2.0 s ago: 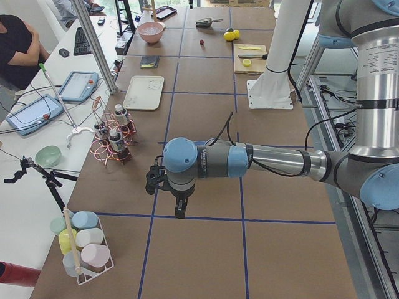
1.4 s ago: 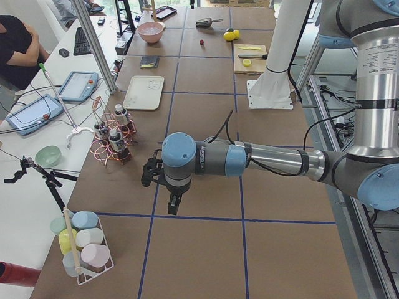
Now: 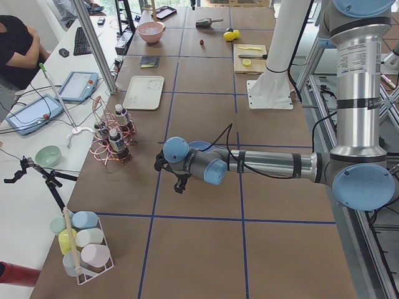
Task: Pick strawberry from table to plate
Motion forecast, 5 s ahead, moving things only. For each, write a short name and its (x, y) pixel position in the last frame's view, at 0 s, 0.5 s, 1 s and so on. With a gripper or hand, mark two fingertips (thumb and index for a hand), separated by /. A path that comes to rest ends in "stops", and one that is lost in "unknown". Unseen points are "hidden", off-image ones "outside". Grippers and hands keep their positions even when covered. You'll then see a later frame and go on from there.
blue plate: (199, 154) (199, 154) (199, 153) (198, 147) (197, 142) (199, 124) (201, 105) (203, 90) stops
left gripper (near arm): (178, 192)/(180, 190) (185, 188)/(186, 185) (190, 182)/(191, 179) (189, 172)/(190, 170) (188, 163)/(189, 160) (189, 141)/(190, 139) (191, 119)/(192, 117) (193, 101)/(193, 98) stops
right gripper (far arm): (193, 10)/(193, 9) (194, 10)/(194, 9) (194, 11)/(194, 9) (194, 11)/(194, 9) (194, 11)/(194, 9) (194, 11)/(194, 9) (194, 12)/(194, 10) (194, 13)/(194, 11) (194, 17)/(194, 15) (195, 21)/(195, 19) (198, 32)/(198, 30)
person's right hand: (31, 31)/(26, 26) (32, 32)/(27, 27) (33, 34)/(29, 30) (36, 39)/(37, 39) (39, 45)/(44, 49) (42, 54)/(47, 57) (46, 62)/(51, 66) (49, 70)/(54, 73) stops

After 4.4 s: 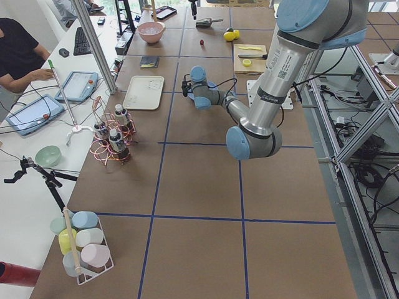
left gripper (near arm): (192, 102)/(193, 98) (191, 100)/(192, 97) (190, 98)/(190, 95) (190, 97)/(190, 94) (188, 101)/(189, 98) (187, 109)/(187, 106) (185, 117)/(186, 114) (185, 126)/(186, 124) (185, 130)/(186, 128) (186, 131)/(187, 129) (186, 134)/(187, 132)
right gripper (far arm): (195, 20)/(195, 18) (198, 30)/(198, 28) (201, 41)/(201, 38) (201, 44)/(201, 42) (201, 50)/(201, 48) (201, 62)/(201, 60) (202, 72)/(202, 70) (204, 81)/(204, 79) (204, 85)/(204, 83) (203, 86)/(203, 84) (202, 79)/(202, 77)

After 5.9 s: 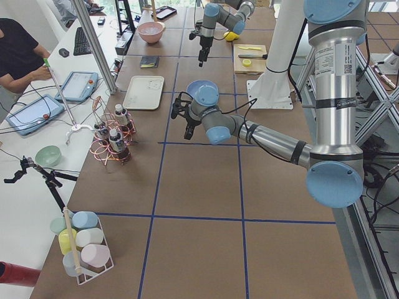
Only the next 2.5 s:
left gripper (near arm): (187, 139)/(188, 136) (182, 170)/(183, 168) (184, 191)/(185, 188) (191, 203)/(192, 200) (198, 215)/(199, 212) (199, 224)/(200, 221)
right gripper (far arm): (201, 67)/(201, 65) (196, 35)/(196, 33) outside outside outside outside
person's right hand: (48, 69)/(53, 73) (48, 70)/(54, 73) (47, 68)/(53, 71) (45, 66)/(50, 68) (43, 63)/(48, 66) (42, 61)/(47, 63)

